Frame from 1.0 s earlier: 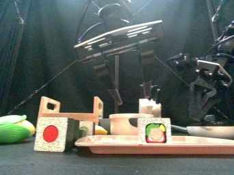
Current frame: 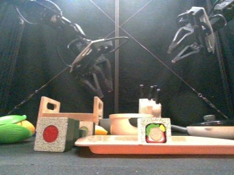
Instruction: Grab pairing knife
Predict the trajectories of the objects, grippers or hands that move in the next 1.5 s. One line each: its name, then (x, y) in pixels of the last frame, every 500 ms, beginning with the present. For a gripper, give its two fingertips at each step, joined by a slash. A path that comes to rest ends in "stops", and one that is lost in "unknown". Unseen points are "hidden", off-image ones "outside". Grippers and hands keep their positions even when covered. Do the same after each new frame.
left gripper: (102, 97)/(111, 91) (101, 87)/(106, 80) (99, 73)/(100, 65) (90, 71)/(90, 63)
right gripper: (169, 53)/(173, 62) (165, 71)/(173, 77) (160, 79)/(170, 82) (156, 85)/(167, 87)

